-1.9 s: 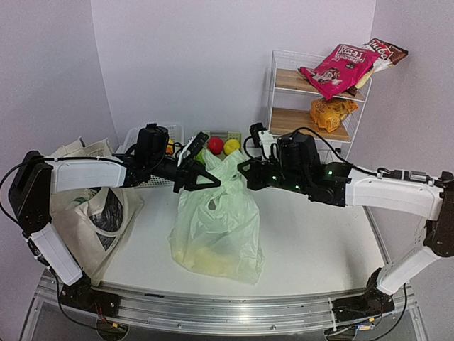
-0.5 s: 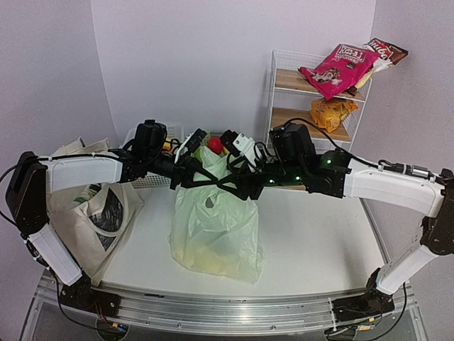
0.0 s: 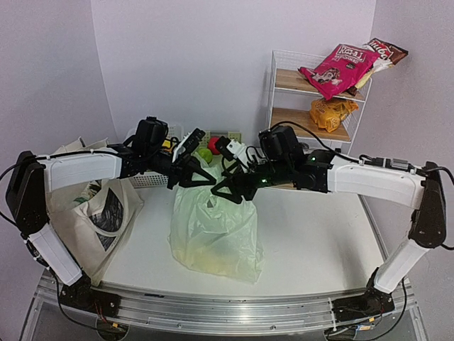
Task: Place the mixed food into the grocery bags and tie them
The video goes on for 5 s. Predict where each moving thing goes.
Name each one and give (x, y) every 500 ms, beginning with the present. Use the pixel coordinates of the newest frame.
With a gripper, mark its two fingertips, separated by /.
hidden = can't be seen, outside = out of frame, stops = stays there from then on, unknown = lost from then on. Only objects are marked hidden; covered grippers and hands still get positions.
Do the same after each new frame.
light green plastic bag: (215, 224) (215, 227) (215, 228) (215, 229) (215, 229) (213, 229) (210, 229) (207, 228) stops
robot's left gripper: (215, 181)/(215, 181) (214, 183)/(213, 184) (212, 182)/(211, 183) (205, 173)/(201, 190) (200, 188)/(200, 189) (195, 184)/(195, 184) (194, 182)/(194, 182) (192, 181)/(192, 182) (188, 175)/(187, 178) (187, 180)/(184, 190) (193, 201)/(191, 210)
robot's right gripper: (213, 191)/(224, 176) (202, 191)/(208, 185) (201, 195)/(203, 194) (206, 200)/(206, 199) (207, 196)/(208, 196) (205, 200)/(208, 198) (195, 200)/(199, 196) (193, 198)/(193, 197) (193, 197)/(193, 197) stops

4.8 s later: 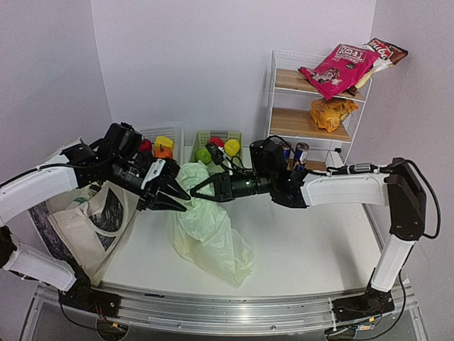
light green plastic bag: (207, 226) (207, 226) (206, 225) (206, 225) (205, 231) (204, 236) (203, 237) (203, 237) (203, 237) (201, 234) (201, 231)
robot's left gripper: (189, 198)/(186, 208) (189, 193)/(188, 202) (192, 193)/(189, 205) (191, 200)/(191, 201) (187, 205)/(187, 205) (178, 215)/(178, 216) (176, 215)/(176, 216) (177, 216)/(177, 217) (177, 216)/(177, 216) (175, 206)/(175, 206) (168, 194)/(168, 195)
robot's right gripper: (192, 193)/(192, 193) (192, 194)/(193, 194) (191, 192)/(191, 192) (190, 191)/(191, 191) (192, 205)/(201, 203) (212, 190)/(219, 172) (196, 197)/(197, 177) (186, 187)/(186, 167) (182, 191)/(181, 182) (199, 184)/(199, 184) (238, 197)/(238, 197)

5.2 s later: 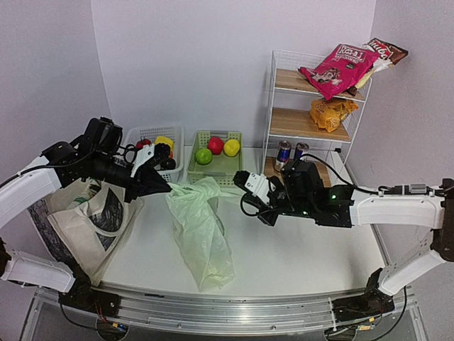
light green plastic bag: (202, 230) (213, 236) (214, 238) (214, 238) (213, 237) (210, 230) (205, 233) (203, 234) (204, 235) (205, 236) (201, 237)
robot's left gripper: (170, 187)/(170, 188) (150, 195)/(150, 195) (186, 182)/(186, 201) (208, 183)/(208, 194) (207, 195)/(207, 196) (190, 176)/(190, 177) (167, 186)/(167, 186) (170, 187)/(170, 187) (170, 187)/(170, 187) (164, 191)/(164, 192) (161, 208)/(161, 209)
robot's right gripper: (245, 199)/(246, 198) (277, 222)/(278, 221) (270, 214)/(270, 213) (267, 216)/(267, 216) (266, 215)/(266, 215) (265, 211)/(265, 211) (283, 234)/(283, 234) (246, 218)/(258, 195) (223, 212)/(225, 207) (240, 216)/(241, 215) (255, 237)/(256, 237)

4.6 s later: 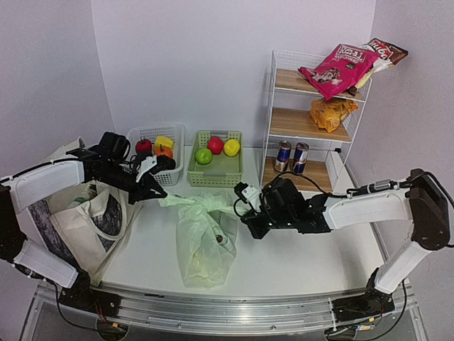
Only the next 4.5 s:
light green plastic bag: (205, 237) (200, 237) (196, 238) (197, 238) (199, 239) stops
robot's left gripper: (164, 194)/(164, 194) (160, 208)/(160, 209) (149, 203)/(149, 204) (151, 205)/(151, 205) (152, 204)/(152, 204) (151, 202)/(151, 202) (154, 207)/(154, 207) (153, 210)/(153, 210) (151, 184)/(154, 209) (124, 136)/(143, 150)
robot's right gripper: (244, 219)/(244, 219) (258, 240)/(258, 240) (273, 248)/(273, 248) (239, 226)/(256, 217) (221, 219)/(235, 216) (219, 228)/(219, 228) (233, 231)/(233, 231) (245, 241)/(246, 241) (254, 214)/(267, 205) (283, 182)/(303, 167)

